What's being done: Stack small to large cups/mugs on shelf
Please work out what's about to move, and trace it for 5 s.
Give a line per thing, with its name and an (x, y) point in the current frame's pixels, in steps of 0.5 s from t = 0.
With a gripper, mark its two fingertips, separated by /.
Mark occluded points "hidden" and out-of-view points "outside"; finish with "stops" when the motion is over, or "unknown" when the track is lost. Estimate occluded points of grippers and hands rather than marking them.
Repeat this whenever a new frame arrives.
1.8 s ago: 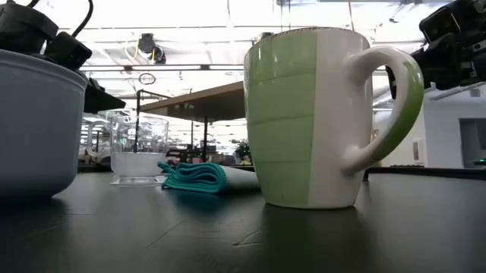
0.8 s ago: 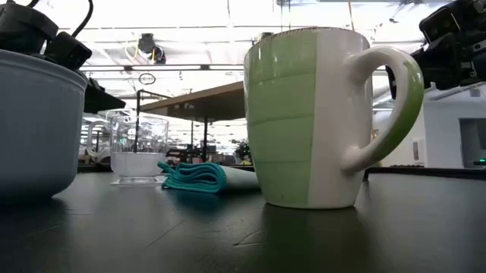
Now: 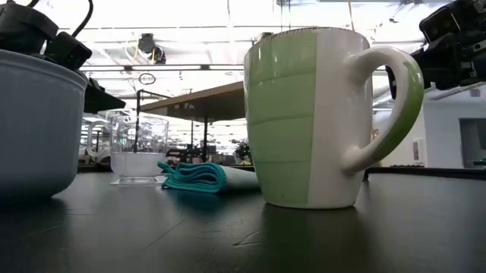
left gripper: (125, 105)/(123, 103) (125, 105)/(123, 103) (125, 105)/(123, 103) (126, 104)/(123, 103) (127, 98)/(125, 96) (129, 89)/(127, 88) stops
right gripper: (389, 73)/(392, 76) (389, 73)/(392, 76) (389, 73)/(392, 76) (389, 73)/(392, 76) (389, 73)/(392, 76) (389, 73)/(392, 76) (388, 68)/(391, 71) (382, 41)/(385, 44) (376, 15)/(379, 16) outside outside

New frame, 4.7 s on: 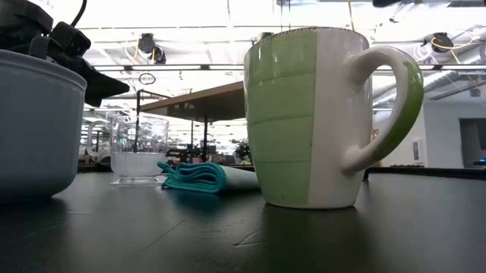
left gripper: (129, 89)/(127, 88) (129, 89)/(127, 88) (129, 89)/(127, 88) (129, 89)/(127, 88) (128, 94)/(125, 93) (127, 97)/(125, 96) (127, 98)/(124, 96) (126, 100)/(124, 98) stops
right gripper: (374, 2)/(377, 4) outside outside outside outside outside outside outside outside (286, 20)/(282, 19) (298, 27)/(293, 26)

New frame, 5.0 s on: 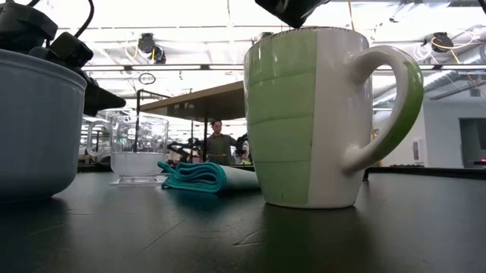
green and white ceramic mug: (325, 118) (325, 118) (324, 118) (322, 118) (322, 118) (321, 120) (300, 97) (273, 70) (248, 39) (237, 23) (233, 19)
right gripper: (298, 27)/(293, 26) (292, 33)/(286, 31) (299, 37)/(286, 38) (314, 40)/(291, 47) (313, 48)/(290, 55) (311, 57)/(293, 61) (296, 38)/(282, 41) (277, 13)/(268, 14) outside outside outside

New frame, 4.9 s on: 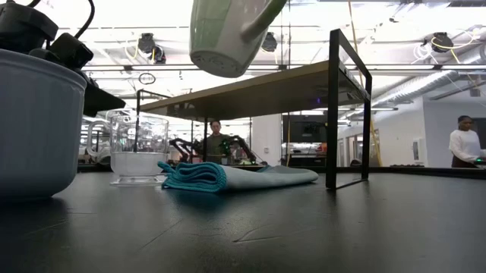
green and white ceramic mug: (234, 17) (232, 27) (242, 30) (241, 39) (262, 58) (276, 43) (284, 42) (266, 47) (252, 51) (253, 53) (251, 57)
right gripper: outside (240, 0)/(238, 0) (242, 3)/(244, 2) (238, 13)/(241, 11) (257, 38)/(260, 36) (272, 21)/(275, 20) (283, 20)/(286, 19) (265, 26)/(268, 25) (249, 30)/(252, 29) (247, 30)/(250, 30) (244, 33)/(247, 33)

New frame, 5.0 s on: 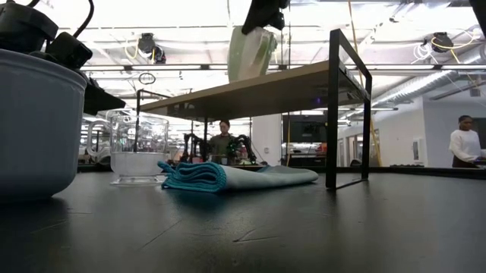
green and white ceramic mug: (251, 57) (251, 62) (252, 67) (250, 66) (248, 65) (246, 65) stops
right gripper: (244, 33)/(247, 33) (244, 41)/(247, 40) (244, 47)/(248, 46) (243, 46)/(246, 45) (241, 45)/(245, 44) (237, 40)/(239, 37) (234, 36)/(233, 30) (235, 31)/(232, 24) (257, 22)/(255, 18) (294, 11)/(293, 8) (336, 18)/(337, 17)

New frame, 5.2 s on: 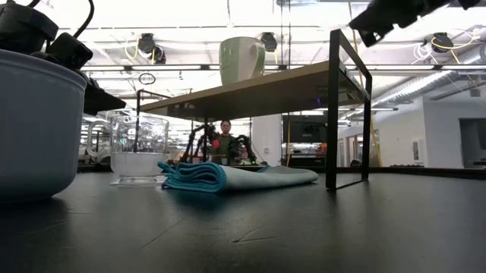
left gripper: (125, 105)/(123, 103) (125, 105)/(123, 103) (125, 105)/(123, 103) (125, 105)/(123, 103) (125, 105)/(123, 103) (125, 105)/(123, 103) (125, 105)/(123, 103) (130, 81)/(127, 79) (134, 49)/(131, 47) (152, 41)/(149, 39) (178, 40)/(175, 39)
right gripper: (349, 25)/(352, 26) (364, 34)/(368, 37) (371, 41)/(374, 44) (378, 48)/(381, 51) (384, 52)/(387, 55) (388, 55)/(391, 58) (392, 58)/(395, 61) stops

